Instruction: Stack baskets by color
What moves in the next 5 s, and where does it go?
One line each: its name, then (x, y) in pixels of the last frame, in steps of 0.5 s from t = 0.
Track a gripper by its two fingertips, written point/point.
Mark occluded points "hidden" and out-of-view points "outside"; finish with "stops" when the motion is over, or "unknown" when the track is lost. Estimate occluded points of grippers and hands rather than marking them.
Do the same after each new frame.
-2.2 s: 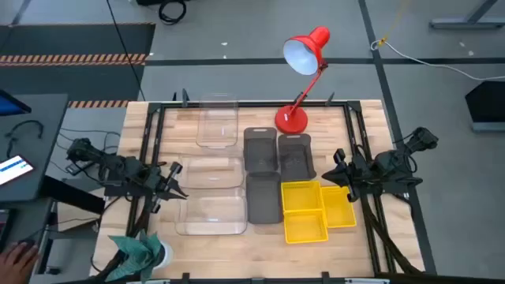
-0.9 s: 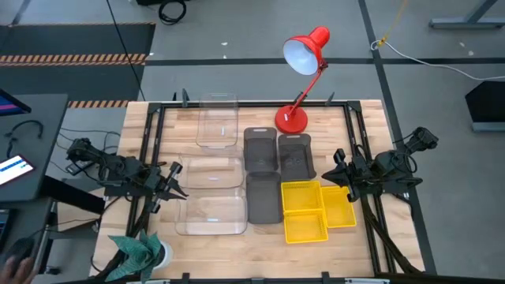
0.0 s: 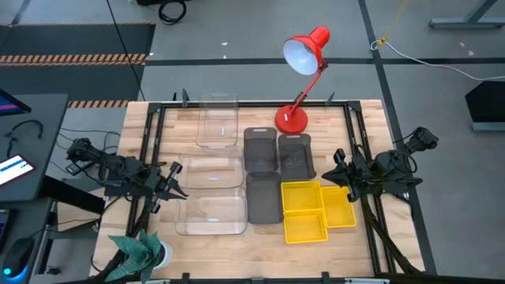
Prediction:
robot's right gripper: (321, 176)/(321, 176) (321, 176)/(321, 176) (321, 176)/(321, 176) (321, 176)/(321, 176) (321, 176)/(321, 176) (321, 172)/(321, 172) (328, 143)/(328, 143) (325, 152)/(325, 152) (311, 189)/(310, 188) (299, 203)/(299, 202) (319, 186)/(320, 183)

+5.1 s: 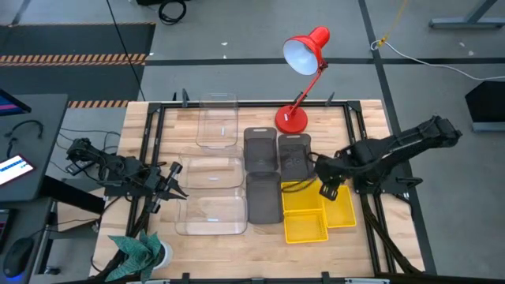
yellow basket: (338, 207) (338, 207) (338, 207) (337, 207) (339, 207) (336, 202) (325, 193) (310, 189) (304, 194) stops
robot's right gripper: (324, 185)/(326, 181) (329, 188)/(331, 180) (334, 193)/(335, 185) (333, 192)/(333, 188) (338, 192)/(338, 192) (348, 190)/(348, 190) (342, 188)/(342, 188) (325, 188)/(325, 188) (318, 200)/(318, 200) (318, 200)/(318, 200) (322, 202)/(322, 202)

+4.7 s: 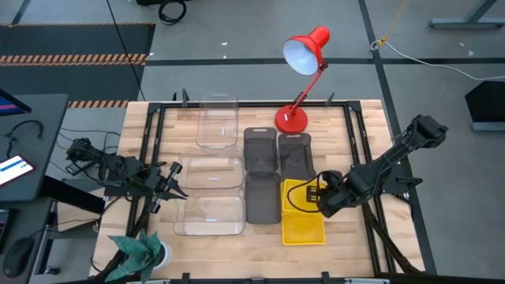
yellow basket: (303, 228) (304, 230) (304, 230) (304, 230) (304, 229) (304, 229) (304, 229) (307, 215) (309, 202) (308, 195) (303, 196)
robot's right gripper: (321, 201)/(321, 201) (322, 202)/(323, 202) (318, 203)/(323, 203) (322, 200)/(327, 200) (321, 222)/(326, 222) (318, 230)/(327, 230) (318, 233)/(321, 233) (326, 232)/(326, 232) (325, 209)/(325, 209) (322, 195)/(323, 195) (321, 201)/(322, 201)

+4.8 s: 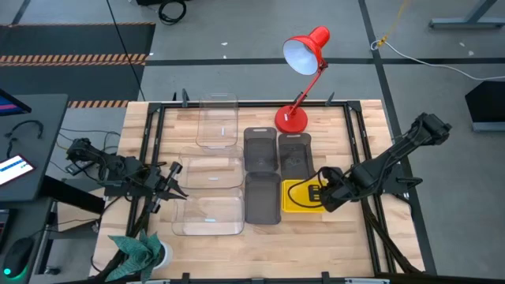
robot's right gripper: (322, 199)/(322, 199) (320, 202)/(321, 202) (318, 204)/(324, 205) (298, 199)/(303, 197) (266, 208)/(269, 203) (258, 220)/(259, 212) (261, 228)/(261, 216) (259, 229)/(260, 217) (261, 227)/(261, 219) (262, 226)/(262, 225) (263, 223)/(263, 223)

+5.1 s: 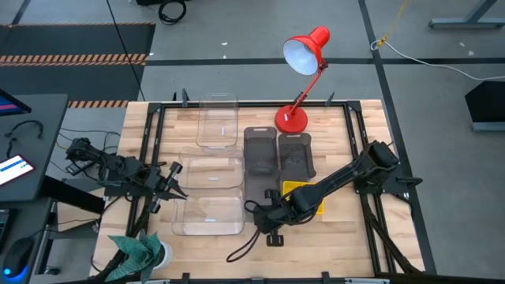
gray translucent basket: (263, 191) (265, 187) (263, 168) (262, 154) (261, 145) (262, 144) (262, 150) stops
robot's right gripper: (263, 222)/(263, 222) (267, 217)/(267, 217) (268, 196)/(268, 196) (266, 180)/(266, 180) (262, 168)/(262, 168) (262, 171)/(262, 171) (262, 175)/(262, 172) (261, 174)/(262, 169) (271, 170)/(272, 164) (291, 164)/(293, 159) (300, 180)/(301, 174)

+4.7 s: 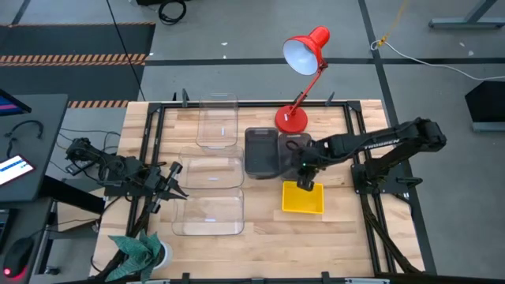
gray translucent basket: (297, 157) (297, 157) (297, 157) (297, 157) (297, 157) (297, 157) (297, 157) (299, 157) (301, 156) (300, 151) (298, 146)
robot's right gripper: (298, 173)/(300, 168) (302, 180)/(304, 172) (307, 181)/(309, 171) (306, 182)/(308, 171) (304, 181)/(306, 171) (303, 181)/(304, 174) (302, 182)/(304, 175) (303, 182)/(303, 179) (303, 180)/(304, 180) (302, 176)/(302, 176) (300, 170)/(300, 170)

